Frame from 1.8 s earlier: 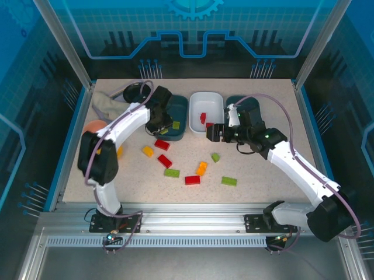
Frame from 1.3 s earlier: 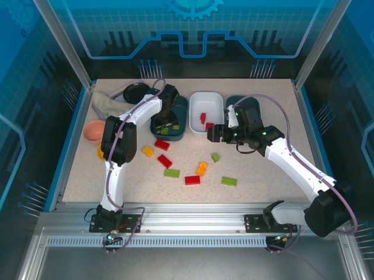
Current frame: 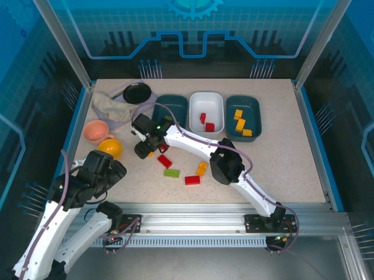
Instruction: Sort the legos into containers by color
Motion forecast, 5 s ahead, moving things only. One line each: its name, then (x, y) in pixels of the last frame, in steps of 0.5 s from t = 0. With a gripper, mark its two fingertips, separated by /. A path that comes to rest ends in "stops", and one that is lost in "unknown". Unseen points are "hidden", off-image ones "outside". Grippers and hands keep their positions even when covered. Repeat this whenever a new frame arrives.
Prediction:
yellow brick: (148, 151) hidden hidden hidden (246, 112) (247, 115) (247, 116) (247, 116) (247, 116) hidden hidden
small green brick: hidden hidden hidden (215, 157) (215, 157) (215, 157) (215, 157) (215, 157) (215, 157) (200, 139) (184, 121)
robot's left gripper: (104, 183)/(120, 170) (101, 185)/(118, 172) (106, 181)/(123, 169) (152, 148)/(168, 140) (184, 130)/(199, 123) (192, 135)/(207, 130) (203, 151)/(218, 146) (210, 160)/(221, 155) (213, 160)/(217, 158) (196, 134)/(200, 131) (173, 112)/(177, 110)
robot's right gripper: (142, 153)/(152, 144) (146, 153)/(153, 147) (148, 152)/(153, 148) (219, 104)/(226, 103) (244, 109)/(250, 109) (242, 112)/(253, 113) (231, 110)/(245, 111) (237, 149)/(251, 149) (238, 151)/(251, 150) (219, 146)/(230, 143) (206, 128)/(218, 127)

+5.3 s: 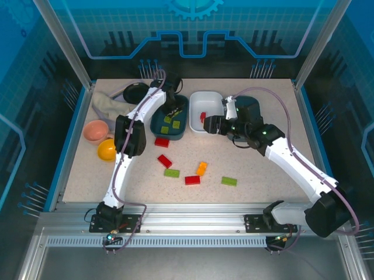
long red brick: (162, 143) (162, 143) (162, 143) hidden hidden hidden hidden hidden hidden hidden (211, 106)
robot's left gripper: (174, 115)/(178, 112) (168, 112)/(179, 104) (127, 150)/(141, 137) (114, 167)/(129, 154) (114, 172)/(130, 160) (115, 173)/(130, 161) (118, 174)/(133, 163) (143, 162)/(157, 153) (160, 142)/(174, 134) (162, 139)/(176, 131) (160, 142)/(175, 134)
robot's right gripper: (205, 122)/(216, 122) (189, 135)/(201, 130) (159, 146)/(179, 142) (154, 146)/(174, 146) (153, 144)/(172, 145) (154, 143)/(167, 144) (160, 149)/(173, 150) (183, 123)/(196, 125) (198, 100)/(209, 105) (201, 105)/(214, 110) (201, 91)/(215, 96)

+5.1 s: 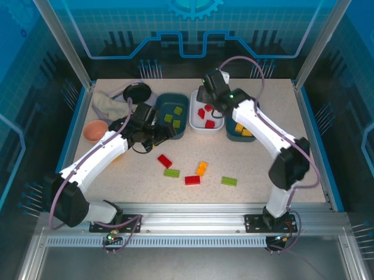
long green brick: (172, 173) (172, 173) (172, 173) (172, 173) (172, 173) (172, 173) (172, 173) hidden hidden (167, 108) (167, 107)
robot's left gripper: (158, 144)/(173, 135) (165, 152)/(180, 146) (185, 162)/(199, 161) (190, 166)/(206, 166) (157, 176)/(174, 167) (172, 178)/(179, 163) (172, 180)/(176, 170) (172, 179)/(174, 173) (176, 139)/(180, 134) (166, 110)/(171, 107) (166, 107)/(171, 105)
robot's right gripper: (203, 94)/(218, 98) (214, 143)/(229, 141) (229, 159)/(243, 159) (235, 155)/(249, 155) (220, 162)/(234, 160) (216, 160)/(229, 158) (217, 158)/(230, 156) (215, 157)/(228, 155) (215, 141)/(228, 140) (202, 108)/(213, 112) (203, 107)/(214, 112)

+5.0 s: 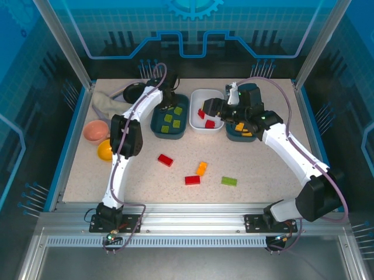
orange-yellow brick: (202, 169) (202, 169) (202, 169) (202, 169) (202, 169) (208, 157) (219, 136) (225, 130) (230, 124) (232, 122) (232, 122)
robot's left gripper: (166, 107)/(171, 105) (163, 113)/(171, 111) (160, 101)/(175, 95) (151, 144)/(172, 138) (147, 160)/(166, 154) (148, 162)/(167, 155) (169, 142)/(186, 135) (182, 131)/(199, 124) (192, 141)/(207, 132) (215, 182)/(227, 167) (225, 189)/(234, 176)
robot's right gripper: (203, 107)/(214, 112) (203, 111)/(215, 116) (204, 132)/(218, 131) (194, 160)/(211, 162) (196, 168)/(208, 173) (201, 167)/(207, 169) (230, 117)/(235, 119) (230, 122)/(236, 124) (233, 112)/(244, 115) (237, 136)/(250, 137) (246, 146)/(260, 147)

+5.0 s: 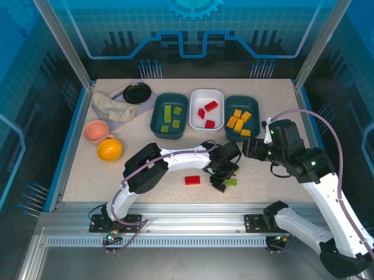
long green brick: (229, 181) (226, 175) (216, 164) (204, 160) (200, 155) (170, 123) hidden hidden hidden hidden hidden
robot's left gripper: (225, 189)/(233, 176) (229, 185)/(234, 178) (205, 164)/(210, 157) (197, 162)/(204, 157) (195, 155)/(200, 152) (166, 122)/(171, 120) (154, 111)/(160, 111) (156, 115)/(162, 116) (156, 117)/(165, 119) (149, 112)/(166, 110) (122, 167)/(141, 153)
robot's right gripper: (246, 145)/(260, 147) (244, 149)/(258, 150) (243, 148)/(257, 150) (240, 145)/(254, 147) (239, 145)/(253, 146) (216, 131)/(228, 131) (202, 118)/(212, 119) (203, 116)/(214, 118) (205, 119)/(216, 121) (202, 137)/(214, 134) (173, 168)/(185, 157)

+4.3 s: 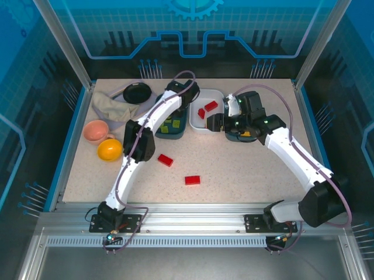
long red brick: (165, 160) (166, 160) (167, 160) (167, 160) (181, 141) (195, 121) (195, 121) hidden (195, 122) stops
robot's left gripper: (157, 112)/(170, 114) (131, 143)/(149, 133) (118, 180)/(136, 164) (117, 183)/(134, 167) (135, 167)/(152, 155) (156, 145)/(173, 134) (159, 141)/(176, 130) (150, 148)/(167, 138) (140, 164)/(157, 154) (139, 164)/(156, 153) (146, 159)/(163, 148)
robot's right gripper: (207, 124)/(218, 125) (186, 163)/(198, 153) (164, 169)/(174, 158) (164, 164)/(170, 158) (179, 142)/(184, 139) (195, 116)/(200, 116) (191, 118)/(202, 119) (185, 156)/(199, 143) (192, 188)/(201, 169) (196, 174)/(200, 168) (200, 145)/(205, 142)

